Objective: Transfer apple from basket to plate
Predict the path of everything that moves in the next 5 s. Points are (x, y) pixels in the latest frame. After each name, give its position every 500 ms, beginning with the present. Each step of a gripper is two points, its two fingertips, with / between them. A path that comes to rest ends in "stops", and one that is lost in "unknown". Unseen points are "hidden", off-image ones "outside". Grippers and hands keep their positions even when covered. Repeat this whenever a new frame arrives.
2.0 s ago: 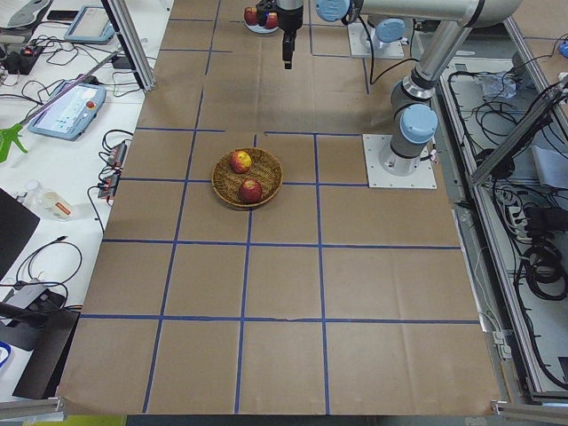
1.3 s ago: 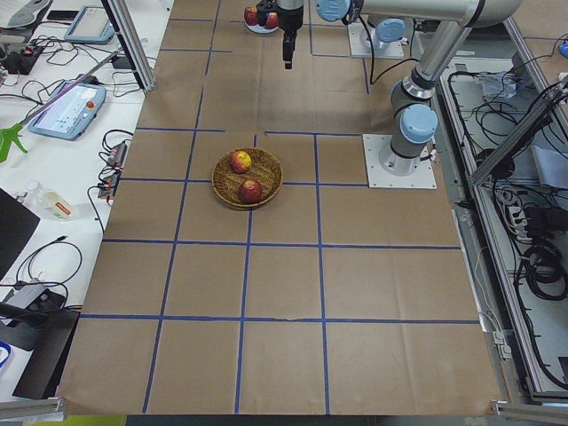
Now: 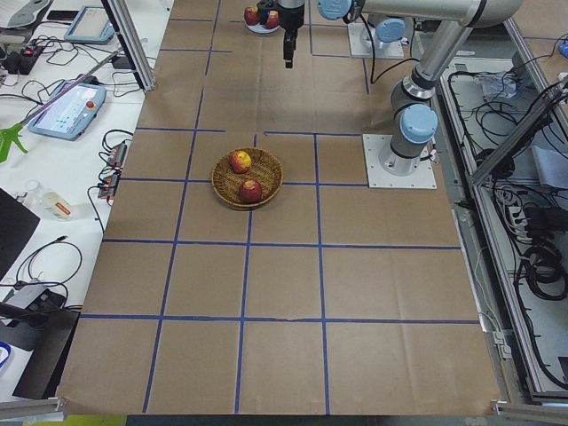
robot's left gripper: (289, 68)/(292, 52) (287, 66)/(290, 49) (280, 67)/(282, 50) (276, 67)/(277, 49) (274, 98)/(278, 80) (250, 145)/(256, 126) (240, 162)/(247, 144) (242, 169)/(248, 151) (241, 171)/(246, 153) (241, 172)/(246, 155) (236, 163)/(240, 152)

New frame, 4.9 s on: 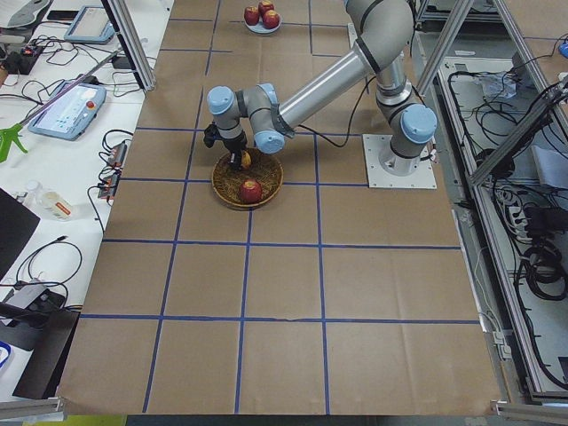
yellow-red apple: (240, 161) (244, 127) (247, 94) (253, 84) (258, 84) stops
robot's left gripper: (239, 168)/(243, 157) (236, 132)/(239, 122) (247, 97)/(247, 88) (257, 92)/(257, 83) (259, 93)/(260, 84) (259, 93)/(260, 84) (259, 93)/(260, 79) (255, 82)/(257, 68) (257, 78)/(260, 62) (270, 80)/(273, 62) (284, 75)/(291, 57)
robot's right gripper: outside outside outside outside outside outside outside outside outside outside (260, 12)/outside

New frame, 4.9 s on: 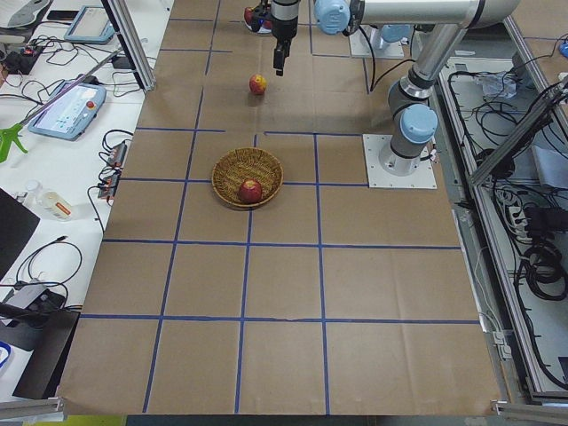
robot's left gripper: (280, 76)/(285, 58) (294, 77)/(301, 59) (290, 70)/(297, 52) (284, 73)/(289, 55) (267, 63)/(274, 47) stops
robot's right gripper: (265, 3)/outside (250, 38)/(251, 25) (246, 65)/(247, 51) (249, 79)/(249, 66) (254, 89)/(255, 76) (257, 93)/(258, 80) (254, 87)/(254, 79) (247, 53)/(247, 45) (248, 3)/outside outside (264, 4)/outside

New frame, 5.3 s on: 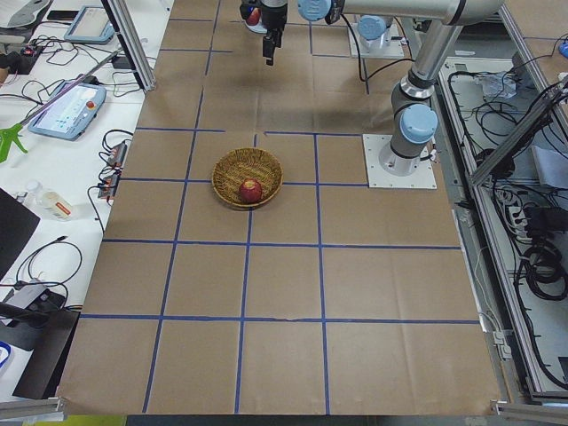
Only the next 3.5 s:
robot's right gripper: (263, 5)/outside (263, 6)/outside (262, 1)/outside outside outside outside outside outside

